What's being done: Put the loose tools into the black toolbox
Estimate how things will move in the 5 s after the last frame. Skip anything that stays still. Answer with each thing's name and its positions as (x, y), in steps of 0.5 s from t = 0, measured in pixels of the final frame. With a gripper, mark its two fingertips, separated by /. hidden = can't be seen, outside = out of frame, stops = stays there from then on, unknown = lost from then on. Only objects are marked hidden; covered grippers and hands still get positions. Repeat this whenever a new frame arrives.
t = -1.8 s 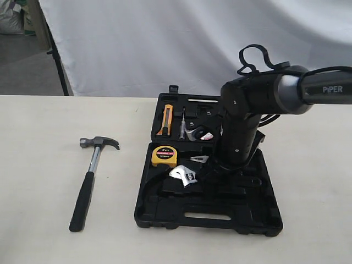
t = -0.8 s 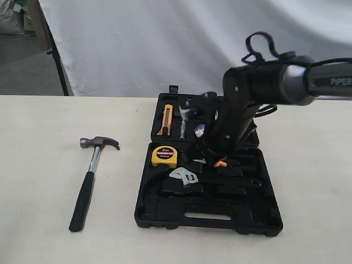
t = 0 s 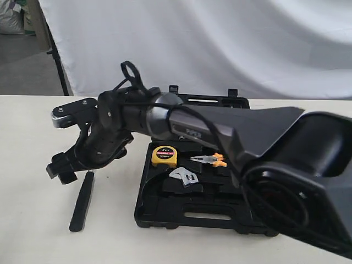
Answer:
claw hammer with black handle: (90, 182) (85, 203) (74, 224) (78, 222) (83, 204) (89, 186) (168, 158) (217, 169) (213, 189) (206, 192) (206, 192)
robot's right gripper: (63, 177)/(101, 160) (83, 217)/(93, 203) (68, 236)/(80, 226) (62, 222)/(84, 199) (40, 213)/(63, 194) (54, 189)/(63, 181) (115, 119)/(122, 113) (187, 164)/(190, 157) (170, 175)/(170, 174) (164, 186)/(164, 186) (164, 174)/(168, 165)

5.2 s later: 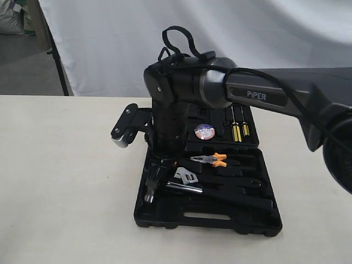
robot's right gripper: (162, 181)/(172, 156) (150, 188)/(161, 161) (155, 188)/(162, 170) (158, 184)/(158, 184) (161, 192)/(170, 166) (164, 198)/(170, 179) (164, 191)/(167, 183) (163, 198)/(164, 189) (164, 204)/(165, 195) (164, 215)/(168, 190) (156, 188)/(160, 163)

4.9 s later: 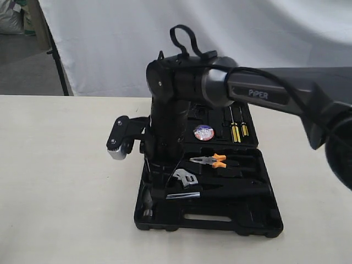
robot's right gripper: (158, 200)/(163, 169) (182, 204)/(182, 204) (193, 169)/(194, 169) (203, 198)/(203, 197) (178, 144)/(179, 144) (149, 191)/(149, 191) (146, 120)/(146, 119) (241, 159)/(241, 159) (286, 212)/(286, 212) (289, 231)/(289, 230) (310, 205)/(311, 205)

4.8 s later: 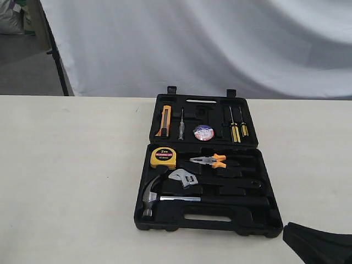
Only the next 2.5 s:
robot's right gripper: (290, 230)/(290, 229) outside outside stops

